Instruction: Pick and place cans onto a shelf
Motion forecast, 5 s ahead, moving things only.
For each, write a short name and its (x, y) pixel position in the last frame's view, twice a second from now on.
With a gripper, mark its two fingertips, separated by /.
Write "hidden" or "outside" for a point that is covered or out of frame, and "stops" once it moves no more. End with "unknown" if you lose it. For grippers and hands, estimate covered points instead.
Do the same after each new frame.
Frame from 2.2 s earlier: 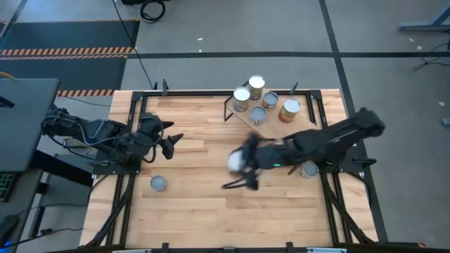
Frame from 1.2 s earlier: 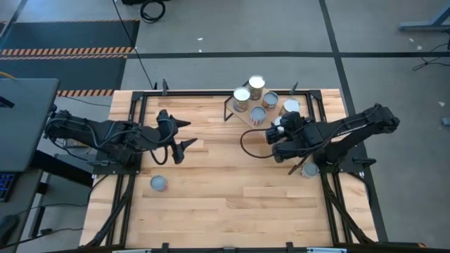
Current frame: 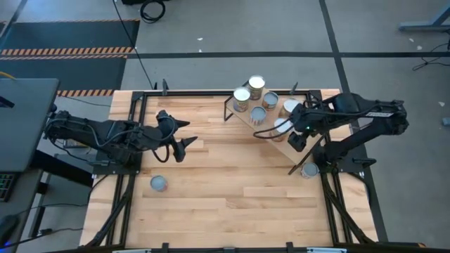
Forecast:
small red and blue can: (159, 183) (159, 183) (159, 183) (159, 183) (159, 183) (159, 183) (159, 183) (159, 183) (159, 183) (166, 182) (184, 179)
robot's left gripper: (190, 123)/(197, 137) (190, 123)/(197, 137) (191, 127)/(198, 141) (191, 128)/(197, 142) (191, 128)/(197, 141) (191, 128)/(196, 142) (188, 143)/(190, 158) (145, 186)/(150, 199) (138, 194)/(139, 198) (144, 185)/(144, 185) (192, 171)/(192, 171)
robot's right gripper: (288, 140)/(298, 127) (283, 142)/(292, 129) (275, 133)/(286, 122) (272, 130)/(283, 119) (273, 130)/(283, 119) (271, 123)/(283, 110) (242, 119)/(250, 103) (235, 137)/(240, 117) (239, 142)/(244, 121) (235, 142)/(243, 124) (226, 154)/(232, 136)

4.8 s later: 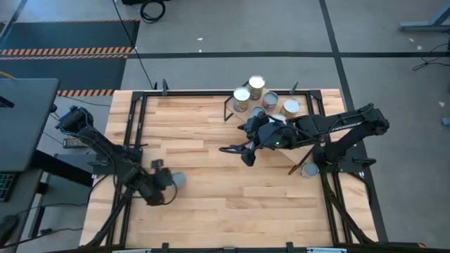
small red and blue can: (178, 181) (193, 177) (205, 174) hidden hidden hidden hidden (298, 147) hidden hidden hidden
robot's left gripper: (168, 184)/(168, 184) (200, 147)/(200, 147) (164, 113)/(166, 115) (148, 105)/(156, 112) (146, 104)/(155, 113) (148, 107)/(156, 115) (166, 130)/(170, 139) (184, 133)/(190, 142) (193, 128)/(197, 136) (188, 122)/(191, 134) (188, 125)/(191, 138)
robot's right gripper: (231, 145)/(239, 128) (220, 164)/(223, 144) (199, 184)/(199, 165) (199, 180)/(201, 163) (203, 181)/(205, 165) (200, 177)/(204, 164) (246, 165)/(250, 151) (298, 146)/(304, 134) (299, 138)/(308, 127) (302, 133)/(313, 121) (304, 133)/(313, 121)

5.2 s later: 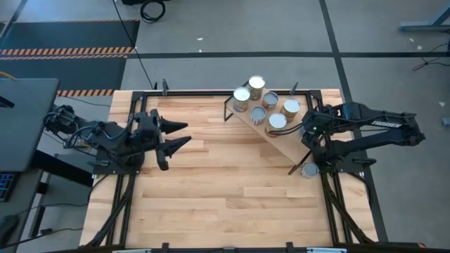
robot's left gripper: (188, 125)/(191, 137) (187, 128)/(190, 141) (181, 153)/(179, 168) (179, 159)/(178, 173) (178, 153)/(178, 167) (179, 147)/(180, 160) stops
robot's right gripper: (304, 135)/(313, 122) (303, 130)/(314, 116) (281, 150)/(286, 138) (310, 192)/(318, 179) (307, 187)/(314, 177) (306, 178)/(313, 170) (305, 184)/(309, 179) (299, 199)/(299, 199) (281, 206)/(281, 206) (265, 179)/(265, 179) (281, 158)/(281, 158)

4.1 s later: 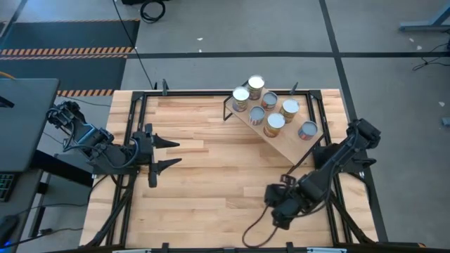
robot's left gripper: (180, 145)/(181, 159) (180, 145)/(181, 159) (180, 145)/(181, 159) (180, 145)/(181, 159) (179, 142)/(181, 155) (181, 131)/(185, 144) (201, 110)/(202, 112) (185, 109)/(185, 110) (181, 119)/(181, 120) (173, 142)/(173, 143) (168, 150)/(168, 152)
robot's right gripper: (275, 205)/(275, 205) (270, 171)/(270, 171) (283, 156)/(283, 156) (292, 148)/(293, 147) (286, 149)/(289, 147) (282, 132)/(285, 130) (264, 108)/(264, 108) (276, 101)/(276, 99) (295, 119)/(294, 117) (310, 135)/(309, 133) (336, 151)/(333, 150)

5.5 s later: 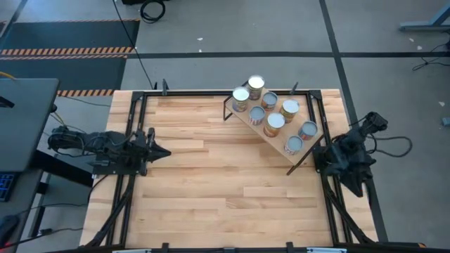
robot's left gripper: (171, 153)/(171, 154) (171, 154)/(171, 155) (170, 158)/(170, 159) (172, 159)/(171, 160) (169, 166)/(169, 167) stops
robot's right gripper: (361, 196)/(360, 196) (324, 198)/(322, 197) (314, 194)/(313, 192) (309, 191)/(307, 190) stops

